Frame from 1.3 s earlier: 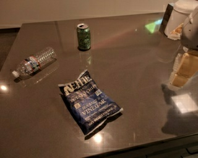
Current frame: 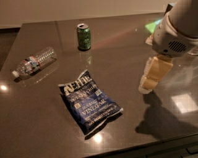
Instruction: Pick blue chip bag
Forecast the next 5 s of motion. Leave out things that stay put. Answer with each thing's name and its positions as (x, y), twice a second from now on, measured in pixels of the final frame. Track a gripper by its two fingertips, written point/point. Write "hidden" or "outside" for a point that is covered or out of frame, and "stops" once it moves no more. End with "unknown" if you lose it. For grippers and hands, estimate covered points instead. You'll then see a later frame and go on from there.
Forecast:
blue chip bag: (90, 102) (90, 102) (90, 102) (90, 102) (90, 102) (90, 102) (89, 100) (87, 95) (87, 93) (86, 85) (84, 77)
robot gripper: (144, 92)/(148, 42) (123, 98)/(129, 51) (108, 102)/(114, 58) (97, 106)/(104, 63) (90, 109)/(97, 68) (88, 108)/(91, 76) (86, 105)/(89, 86) (88, 98)/(89, 90) (88, 94)/(89, 89) (88, 85)/(89, 81) (88, 77)/(88, 73)

